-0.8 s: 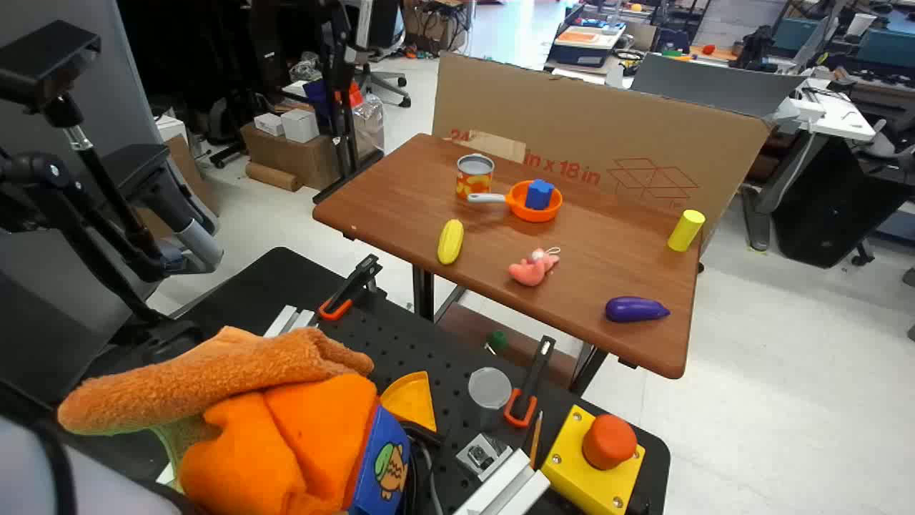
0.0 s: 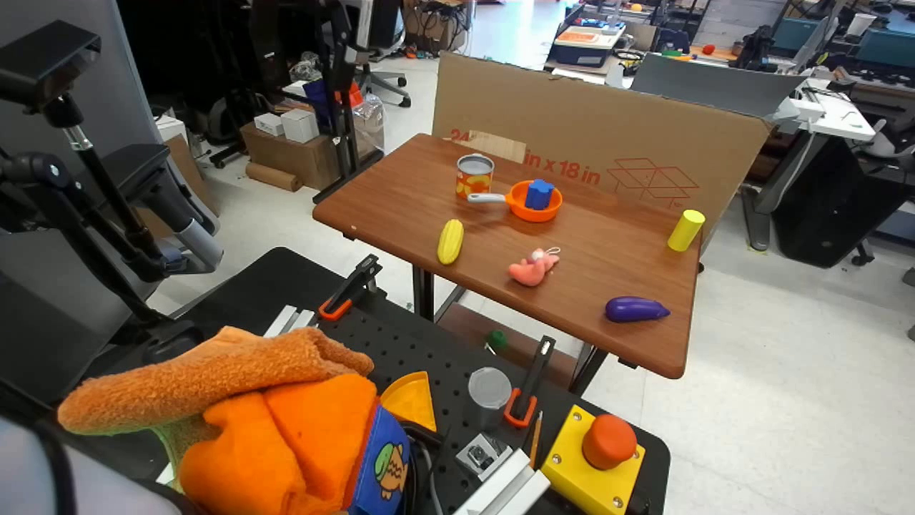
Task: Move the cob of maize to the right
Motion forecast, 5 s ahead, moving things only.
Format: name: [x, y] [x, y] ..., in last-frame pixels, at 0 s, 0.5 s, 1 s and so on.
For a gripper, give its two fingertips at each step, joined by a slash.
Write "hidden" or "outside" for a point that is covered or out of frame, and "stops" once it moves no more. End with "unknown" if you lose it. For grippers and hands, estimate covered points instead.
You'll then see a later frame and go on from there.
yellow cob of maize: [450, 242] [450, 242] [450, 242] [450, 242] [450, 242] [450, 239] [450, 232] [456, 152] [568, 51] [639, 63] [643, 128]
gripper: [340, 88]/[267, 45] [433, 131]/[354, 107] [492, 183]/[420, 174] [503, 218]/[442, 209] [493, 240]/[437, 231] [473, 253]/[437, 246] [460, 242]/[443, 239] [466, 167]/[449, 162] [575, 56]/[554, 50] [655, 79]/[634, 75] [652, 153]/[633, 148]

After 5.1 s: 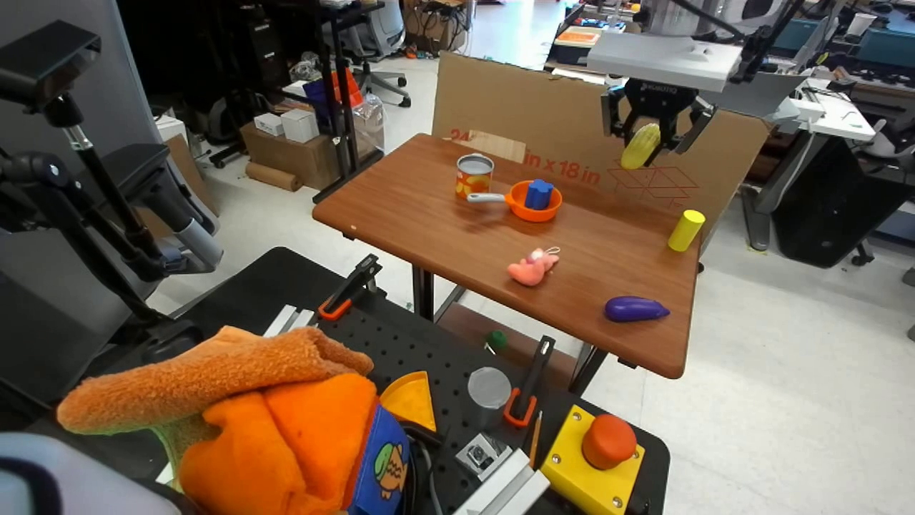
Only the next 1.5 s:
yellow cob of maize: [640, 146] [630, 182] [619, 218] [615, 232]
gripper: [648, 168]/[630, 163] [639, 216]/[622, 211] [627, 240]/[611, 236] [628, 247]/[605, 240]

